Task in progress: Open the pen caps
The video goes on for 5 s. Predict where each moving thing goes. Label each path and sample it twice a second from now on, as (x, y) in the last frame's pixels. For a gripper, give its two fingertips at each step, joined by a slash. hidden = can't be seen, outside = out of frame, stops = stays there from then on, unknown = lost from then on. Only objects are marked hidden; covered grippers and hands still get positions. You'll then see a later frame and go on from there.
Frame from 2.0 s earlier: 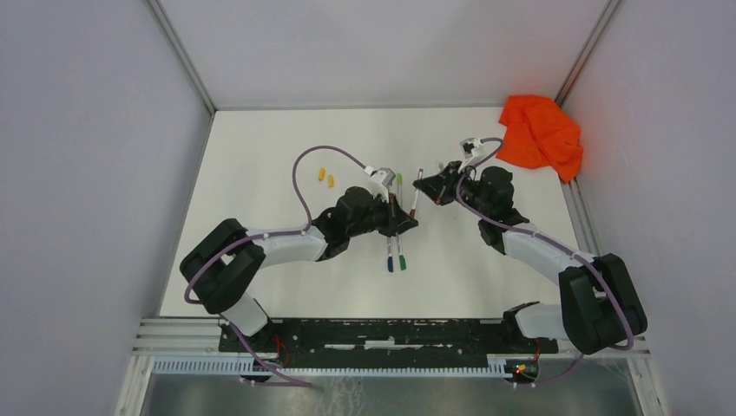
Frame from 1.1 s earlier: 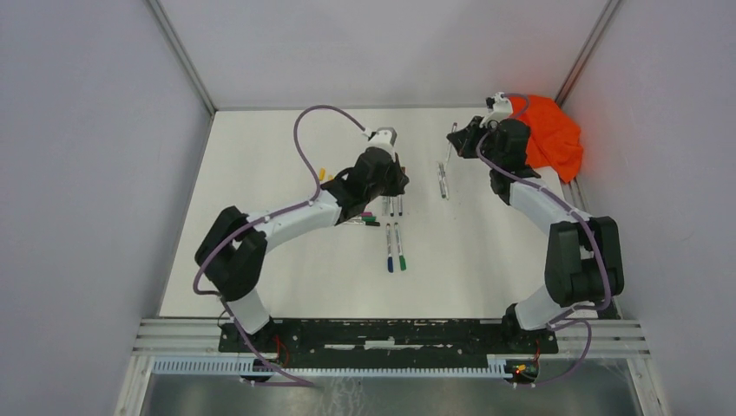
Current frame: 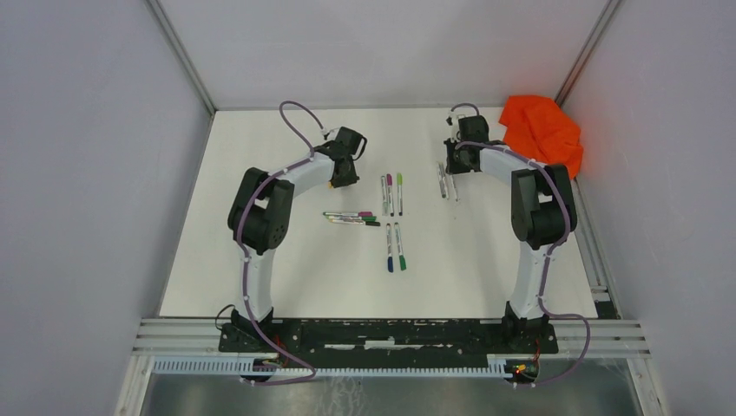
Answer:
robot's left gripper: (343, 184)/(348, 183) (336, 185)/(349, 182) (337, 166)/(353, 161) (336, 179)/(352, 174) (337, 175)/(353, 169) (337, 175)/(353, 170) (339, 176)/(355, 170) (362, 173)/(377, 166) (380, 185)/(393, 177) (383, 182)/(394, 175) (390, 177)/(390, 177)
robot's right gripper: (450, 170)/(450, 170) (447, 171)/(455, 170) (411, 165)/(420, 162) (396, 190)/(404, 187) (396, 192)/(404, 189) (397, 193)/(403, 191) (405, 195)/(405, 195) (404, 199)/(404, 199) (395, 191)/(395, 191) stops

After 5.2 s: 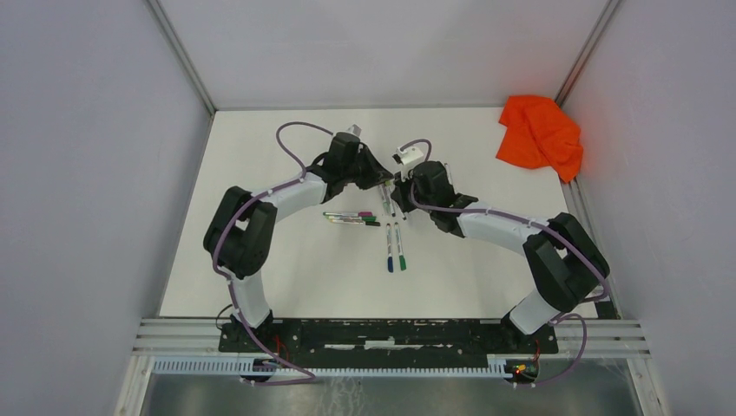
white pen body with green tip: (398, 200) (401, 200) (405, 198) (404, 189) hidden (439, 185) (437, 187) (435, 188) (437, 188) (437, 188) hidden
light green pen cap: (390, 182) (395, 180) (399, 177) (397, 167) (378, 145) hidden hidden hidden hidden (333, 177) (333, 177)
robot's left gripper: (392, 177)/(392, 177) (398, 175)/(398, 175) (397, 173)/(397, 173) (398, 165)/(398, 165) (373, 132)/(373, 132) (356, 162)/(356, 162) (338, 171)/(339, 171) (333, 177)/(338, 176) (330, 178)/(340, 175) (331, 166)/(346, 159) (337, 166)/(351, 160)
robot's right gripper: (392, 195)/(393, 195) (391, 196)/(395, 194) (396, 193)/(396, 193) (404, 185)/(404, 185) (429, 206)/(429, 206) (442, 178)/(442, 178) (430, 179)/(430, 179) (430, 185)/(435, 184) (423, 176)/(432, 172) (389, 182)/(398, 177) (387, 195)/(396, 190)

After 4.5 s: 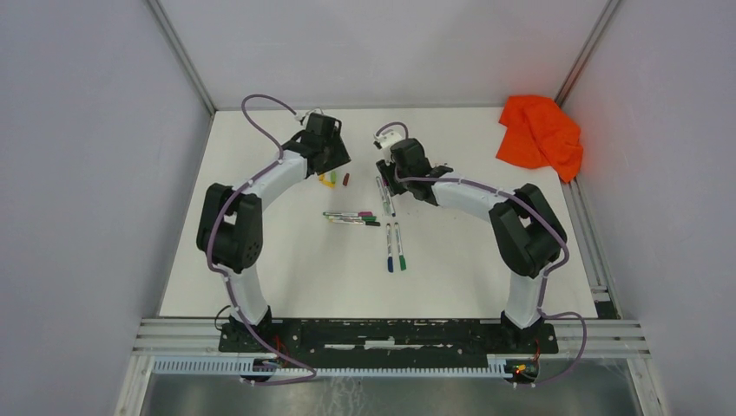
white pen body with magenta tip: (389, 197) (389, 197) (391, 197) (396, 199) (394, 196) (392, 192) (389, 195) (387, 195) (390, 193) (393, 187) (408, 199)
magenta pen cap: (385, 180) hidden hidden (384, 184) (385, 179) (384, 175) (380, 178) (379, 177) (382, 174) (386, 168) (375, 153)
robot's left gripper: (332, 166)/(347, 159) (337, 166)/(351, 159) (337, 166)/(351, 159) (339, 171)/(353, 164) (364, 173)/(377, 165) (371, 179)/(384, 172) (375, 177)/(383, 172) (382, 171)/(383, 171) (385, 169)/(386, 169) (389, 161)/(390, 160) (389, 162)/(390, 161)
robot's right gripper: (388, 184)/(397, 179) (387, 195)/(396, 190) (388, 197)/(395, 193) (394, 196)/(394, 196) (389, 191)/(389, 191) (386, 187)/(386, 187) (384, 194)/(384, 194) (382, 193)/(384, 192) (384, 191)/(384, 191) (397, 182)/(397, 182) (399, 183)/(399, 183)

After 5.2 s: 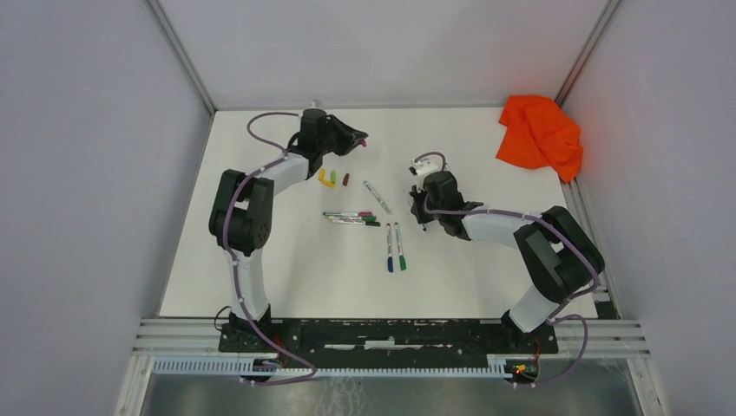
white pen body with magenta tip: (420, 211) (423, 186) stops
magenta pen cap: (363, 142) (351, 151) (350, 156) (349, 162) (349, 160) (350, 159) (350, 159) (350, 159) (350, 159) (350, 159) hidden
grey-white pen body: (377, 197) (377, 197) (377, 197) (377, 197) (377, 197) (377, 197) (377, 197) (377, 197) (378, 195) (381, 181) (381, 176)
pale grey pen cap: (388, 209) (388, 209) (388, 209) (388, 209) (388, 209) (388, 209) (388, 209) (388, 209) (388, 208) (390, 197) (389, 192)
robot's left gripper: (367, 138)/(367, 137) (350, 145)/(351, 144) (334, 165)/(337, 164) (333, 171)/(340, 168) (332, 175)/(340, 171) (328, 159)/(339, 153) (335, 177)/(347, 169) (338, 174)/(350, 167) (339, 172)/(350, 164) (366, 184)/(377, 180) (382, 199)/(394, 196)
robot's right gripper: (413, 209)/(413, 209) (419, 183)/(419, 183) (426, 183)/(426, 183) (428, 185)/(429, 185) (425, 184)/(433, 182) (396, 171)/(406, 166) (374, 190)/(382, 184) (371, 196)/(377, 191) (375, 191)/(375, 191) (383, 183)/(383, 183) (379, 170)/(379, 170)

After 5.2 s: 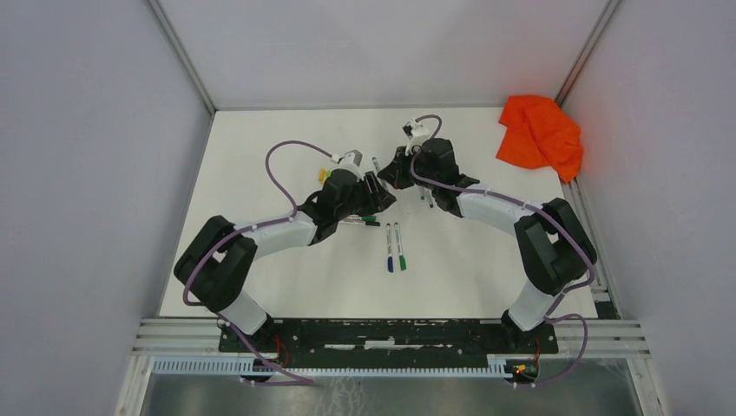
grey-white pen body: (381, 176) (382, 180) (384, 180) (389, 181) (393, 183) (394, 182) (396, 180) (400, 183) (407, 182) (410, 179) (412, 178)
pale grey pen cap: (388, 192) hidden hidden hidden hidden hidden (394, 199) (398, 202) (402, 201) (404, 197) (404, 194)
robot's left gripper: (383, 200)/(394, 198) (390, 198)/(396, 197) (392, 199)/(394, 198) (393, 201)/(395, 201) (400, 206)/(403, 206) (398, 206)/(403, 207) (397, 208)/(403, 209) (404, 214)/(404, 214) (409, 211)/(409, 211) (408, 205)/(408, 205) (404, 196)/(404, 196)
robot's right gripper: (380, 173)/(380, 173) (380, 180)/(380, 180) (383, 178)/(383, 178) (383, 180)/(384, 179) (382, 183)/(385, 182) (385, 180)/(386, 179) (385, 178)/(386, 177) (388, 183)/(389, 182) (397, 179)/(397, 178) (402, 174)/(402, 173) (406, 169)/(407, 169)

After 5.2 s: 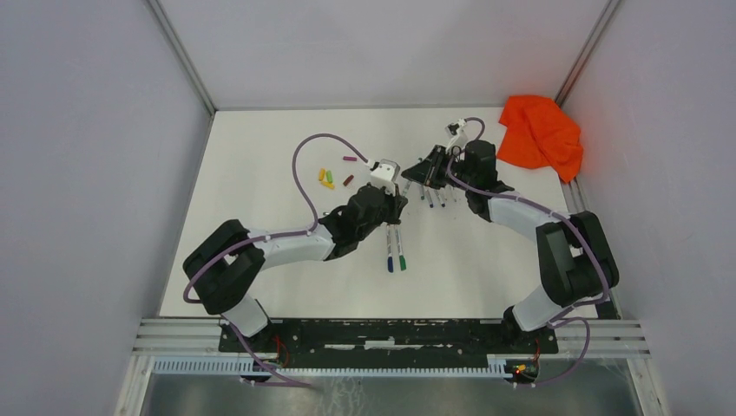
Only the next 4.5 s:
grey-white pen body: (413, 177) (414, 174) (431, 166) (440, 165) (468, 139) (491, 113) (458, 124) (437, 160) (438, 178) (439, 183)
pale grey pen cap: (404, 193) (405, 191) (421, 184) (428, 182) (412, 203) (394, 225) hidden hidden hidden hidden
robot's left gripper: (404, 199)/(404, 199) (407, 197)/(407, 197) (425, 191)/(425, 191) (431, 192)/(431, 192) (413, 207)/(413, 207) (391, 224)/(391, 224) (384, 179)/(384, 179) (356, 185)/(356, 185) (348, 190)/(351, 190) (344, 191)/(349, 191)
robot's right gripper: (407, 172)/(409, 172) (409, 167)/(410, 168) (427, 157)/(428, 157) (435, 157)/(435, 157) (474, 122)/(475, 122) (502, 100)/(504, 101) (453, 111)/(455, 111) (433, 152)/(435, 151) (432, 170)/(434, 169) (431, 180)/(433, 180)

